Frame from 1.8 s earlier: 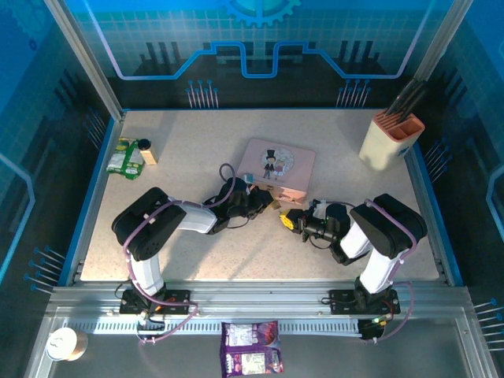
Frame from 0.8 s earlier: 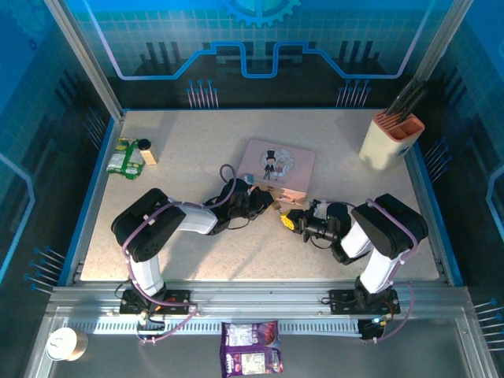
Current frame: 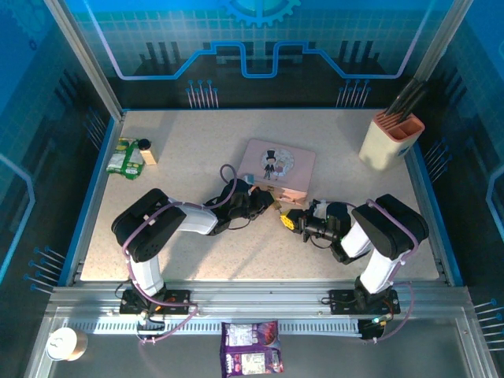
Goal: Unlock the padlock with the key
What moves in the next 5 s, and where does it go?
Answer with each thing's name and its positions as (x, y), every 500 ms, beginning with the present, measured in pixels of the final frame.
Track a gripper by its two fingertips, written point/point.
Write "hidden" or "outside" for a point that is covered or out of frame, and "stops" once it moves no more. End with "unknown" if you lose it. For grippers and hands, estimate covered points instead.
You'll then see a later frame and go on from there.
robot's right gripper: (282, 215)/(282, 215) (283, 210)/(283, 211) (285, 209)/(285, 209) (288, 207)/(288, 214) (291, 195)/(298, 196) (279, 231)/(286, 224) (282, 227)/(287, 221) (279, 222)/(283, 218) (278, 218)/(281, 216) (279, 215)/(280, 215) (274, 219)/(275, 219)

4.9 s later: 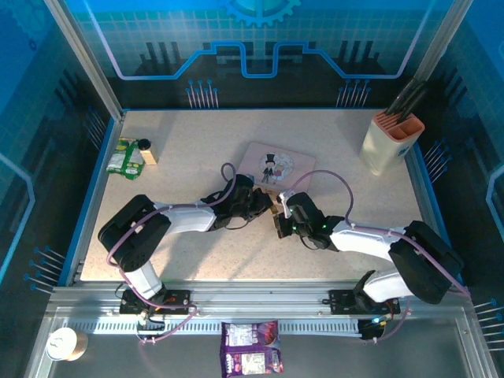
small metal key: (276, 217) (275, 219) (274, 221) (270, 222) (269, 221) (269, 219) (269, 217) (269, 216) (269, 216) (266, 214) (264, 212)
robot's left gripper: (271, 204)/(272, 203) (265, 207)/(272, 202) (250, 208)/(260, 201) (235, 193)/(250, 187) (233, 172)/(249, 169) (241, 177)/(255, 175) (242, 179)/(256, 175) stops
robot's right gripper: (276, 218)/(276, 218) (269, 224)/(270, 224) (273, 224)/(275, 224) (276, 219)/(284, 221) (273, 203)/(282, 205) (281, 196)/(290, 199) (281, 194)/(286, 196) (275, 196)/(279, 198) (276, 196)/(280, 198) (275, 193)/(279, 195) (274, 193)/(278, 194)

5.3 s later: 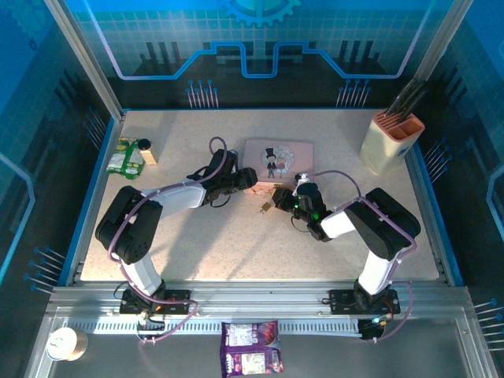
pink tin box: (278, 168) (278, 168) (279, 168) (281, 167) (283, 165) (284, 162) stops
brass padlock: (270, 202) (271, 202) (274, 202) (279, 200) (287, 196) (295, 191) (303, 186) (304, 186) (309, 183) (315, 195) (317, 220)
small metal key: (262, 212) (265, 212) (267, 212) (271, 211) hidden hidden hidden (294, 192) (298, 189) (307, 208) (314, 235)
robot's left gripper: (240, 182)/(254, 178) (241, 183)/(254, 179) (242, 184)/(255, 180) (246, 186)/(259, 181) (249, 188)/(262, 183) (253, 202)/(266, 198) (246, 184)/(262, 177) (251, 178)/(265, 173) (248, 178)/(264, 172) (223, 191)/(241, 189) (196, 202)/(218, 203)
robot's right gripper: (275, 193)/(276, 193) (277, 193)/(277, 193) (278, 192)/(278, 192) (286, 192)/(286, 192) (290, 191)/(291, 191) (297, 185)/(297, 185) (302, 181)/(302, 181) (310, 178)/(310, 179) (318, 177)/(318, 178) (321, 184)/(321, 184) (321, 211)/(322, 211)

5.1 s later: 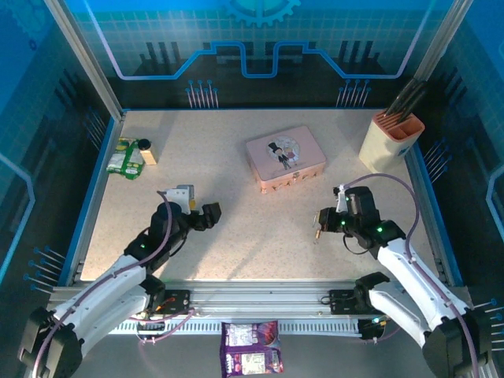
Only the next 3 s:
brass padlock: (317, 225) (313, 236) (308, 238) (303, 239) stops
small metal key: (316, 241) (312, 250) (310, 251) stops
robot's left gripper: (195, 202)/(217, 203) (192, 205)/(215, 206) (191, 205)/(215, 206) (190, 206)/(215, 206) (171, 183)/(201, 180) (156, 186)/(184, 183) (164, 179)/(191, 179)
robot's right gripper: (320, 215)/(321, 215) (315, 225)/(316, 226) (307, 225)/(317, 226) (305, 212)/(329, 215) (326, 179)/(355, 178) (330, 186)/(359, 182) (322, 179)/(350, 175)

